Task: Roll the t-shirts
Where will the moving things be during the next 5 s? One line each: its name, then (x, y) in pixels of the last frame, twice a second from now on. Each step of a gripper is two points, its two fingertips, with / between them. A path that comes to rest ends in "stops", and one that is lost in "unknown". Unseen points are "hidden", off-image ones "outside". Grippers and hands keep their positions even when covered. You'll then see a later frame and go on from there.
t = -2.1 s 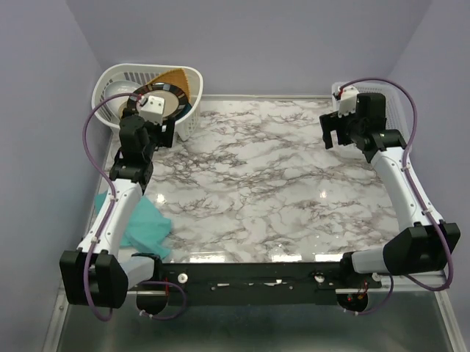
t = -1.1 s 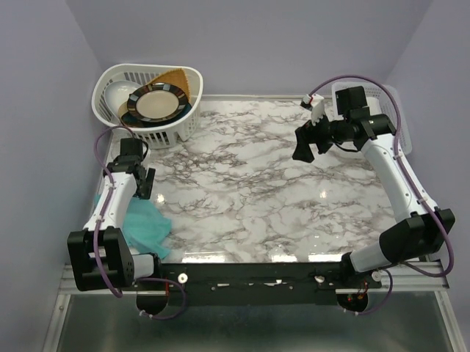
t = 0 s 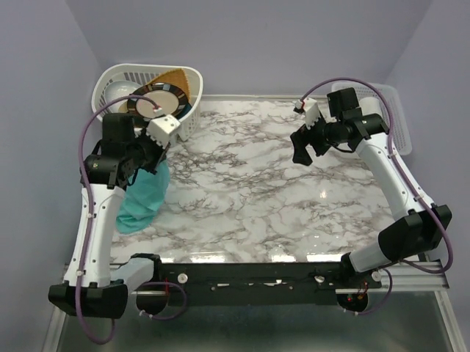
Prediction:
teal t-shirt: (143, 194) (181, 200) (219, 205) (216, 204) (215, 203) (215, 203) (215, 203) (215, 203) (217, 201) (221, 195) (234, 193)
robot's left gripper: (167, 156)/(167, 156) (207, 159)/(219, 179) (164, 179)/(183, 193) (140, 170)/(166, 177) (135, 166)/(160, 164) (136, 168)/(161, 165) (136, 170)/(161, 167) (136, 170)/(161, 167) (136, 172)/(161, 169) (148, 168)/(170, 173) (163, 164)/(178, 178)
robot's right gripper: (294, 159)/(309, 144) (314, 159)/(330, 143) (257, 162)/(260, 142) (218, 174)/(215, 156) (210, 187)/(208, 174) (212, 188)/(210, 178) (213, 189)/(212, 183) (214, 189)/(214, 182) (213, 185)/(213, 182) (222, 159)/(222, 159) (262, 140)/(262, 140)

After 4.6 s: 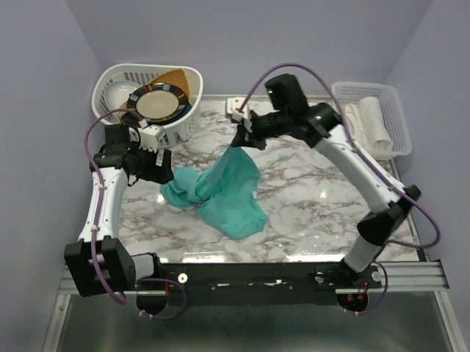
teal t-shirt: (222, 194) (236, 193) (245, 192) (248, 191) (252, 194) (253, 201) (254, 201) (254, 201) (254, 201) (252, 193) (245, 173)
robot's left gripper: (152, 170)/(172, 176) (173, 166)/(186, 182) (183, 184)/(190, 193) (174, 154)/(174, 154) (177, 142)/(187, 153) (179, 200)/(179, 215) (192, 229)/(189, 244) (198, 235)/(197, 246) (196, 234)/(196, 244) (196, 234)/(196, 234) (168, 151)/(168, 151)
robot's right gripper: (232, 144)/(232, 144) (269, 145)/(269, 145) (293, 139)/(293, 139) (325, 134)/(325, 134) (305, 135)/(305, 135) (304, 144)/(304, 144) (300, 144)/(300, 144) (299, 146)/(299, 146) (299, 146)/(299, 146) (298, 147)/(298, 147) (322, 111)/(322, 111)

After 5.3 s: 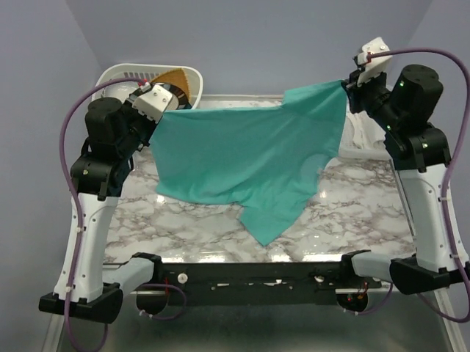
teal t-shirt: (251, 155) (263, 174) (274, 192) (279, 207) (256, 221) (247, 211) (245, 205) (244, 205) (244, 212) (244, 218) (245, 221)
robot's left gripper: (149, 115)/(149, 115) (128, 117)/(128, 117) (123, 137)/(123, 137) (131, 111)/(131, 111) (186, 164)/(186, 164) (181, 142)/(181, 142) (180, 134)/(180, 134) (178, 151)/(178, 151) (175, 157)/(175, 157) (172, 171)/(172, 171) (168, 182)/(168, 183)
robot's right gripper: (345, 81)/(345, 81) (390, 87)/(390, 87) (431, 151)/(431, 151) (420, 100)/(420, 100) (305, 139)/(305, 139) (297, 120)/(297, 120) (298, 118)/(298, 118) (306, 151)/(306, 151) (310, 172)/(310, 172) (311, 202)/(311, 202) (307, 212)/(308, 209)

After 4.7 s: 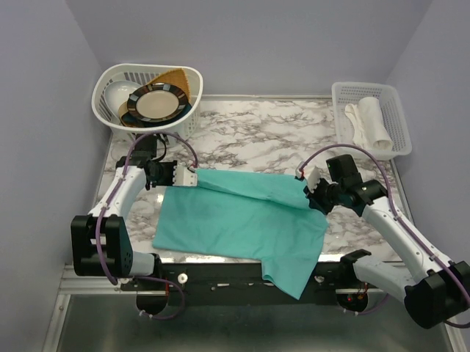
teal t-shirt: (245, 221) (245, 221) (245, 221) (245, 217) (248, 201) (248, 201) (248, 201) (248, 201) (249, 194) (249, 188) (249, 188)
robot's left gripper: (171, 177)/(171, 177) (164, 180)/(163, 187) (182, 170)/(182, 170) (184, 178)/(184, 178) (184, 161)/(184, 161) (177, 167)/(178, 168) (160, 172)/(167, 178) (169, 177)/(172, 180) (175, 171)/(175, 171) (177, 150)/(181, 155) (170, 169)/(180, 180)
robot's right gripper: (310, 205)/(310, 205) (306, 215)/(310, 205) (302, 192)/(302, 192) (303, 180)/(303, 180) (295, 148)/(295, 148) (281, 169)/(281, 169) (265, 195)/(265, 195) (289, 175)/(289, 175) (301, 165)/(301, 165) (302, 159)/(303, 157) (310, 236)/(304, 220)

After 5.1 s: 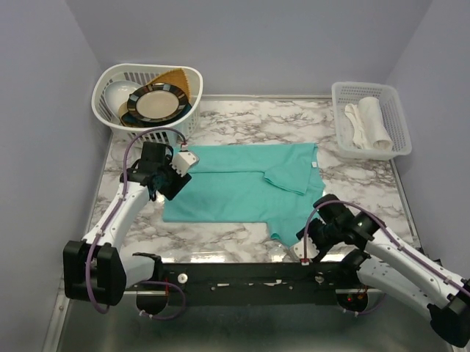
robot's left gripper: (167, 180)/(177, 191) (155, 186)/(167, 196) (151, 187)/(163, 198) (159, 209)/(162, 223) (165, 220)/(166, 226) (169, 221)/(169, 227) (169, 219)/(170, 223) (169, 221)/(169, 221) (165, 218)/(165, 224) (166, 216)/(167, 222) (166, 219)/(166, 219)
robot's right gripper: (310, 246)/(302, 233) (307, 253)/(300, 246) (303, 249)/(302, 249) (298, 241)/(298, 241) (299, 239)/(299, 239) (299, 239)/(299, 239) (299, 239)/(299, 239) (300, 236)/(300, 236) (299, 234)/(299, 234) (298, 233)/(298, 233) (298, 227)/(298, 227)

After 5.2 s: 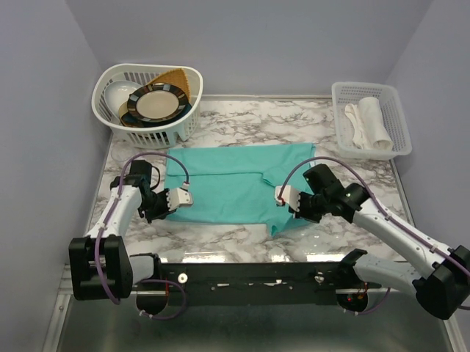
teal t-shirt: (246, 186) (243, 181) (242, 174) (240, 172) (239, 169) (239, 169) (239, 169) (239, 169) (239, 171) (238, 178) (238, 182)
robot's left gripper: (165, 217)/(165, 217) (165, 212)/(165, 212) (165, 184)/(165, 184) (164, 179)/(164, 179) (166, 168)/(166, 168) (161, 163)/(165, 166) (170, 180)/(170, 180) (172, 185)/(172, 185) (170, 188)/(170, 188) (162, 203)/(163, 204) (167, 193)/(167, 193)
robot's right gripper: (299, 215)/(299, 215) (311, 195)/(311, 195) (310, 163)/(310, 163) (300, 148)/(300, 148) (295, 146)/(295, 146) (302, 145)/(307, 135) (315, 187)/(319, 178) (311, 193)/(315, 187) (317, 193)/(317, 193) (326, 206)/(327, 203) (313, 174)/(314, 172)

